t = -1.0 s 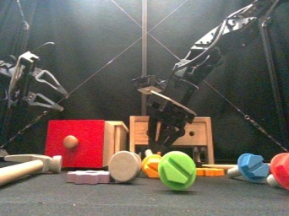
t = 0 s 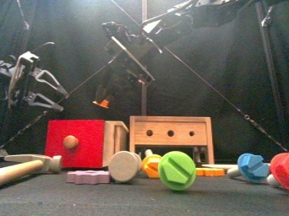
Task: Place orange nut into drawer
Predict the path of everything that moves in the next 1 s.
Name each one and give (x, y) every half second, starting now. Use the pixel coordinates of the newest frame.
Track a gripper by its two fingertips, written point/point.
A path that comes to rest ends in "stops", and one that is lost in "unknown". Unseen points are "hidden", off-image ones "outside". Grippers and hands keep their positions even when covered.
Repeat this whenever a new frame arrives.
orange nut: (102, 104) (92, 115) hidden
right gripper: (96, 101)/(107, 105) (86, 112)/(96, 116) (86, 115)/(98, 119)

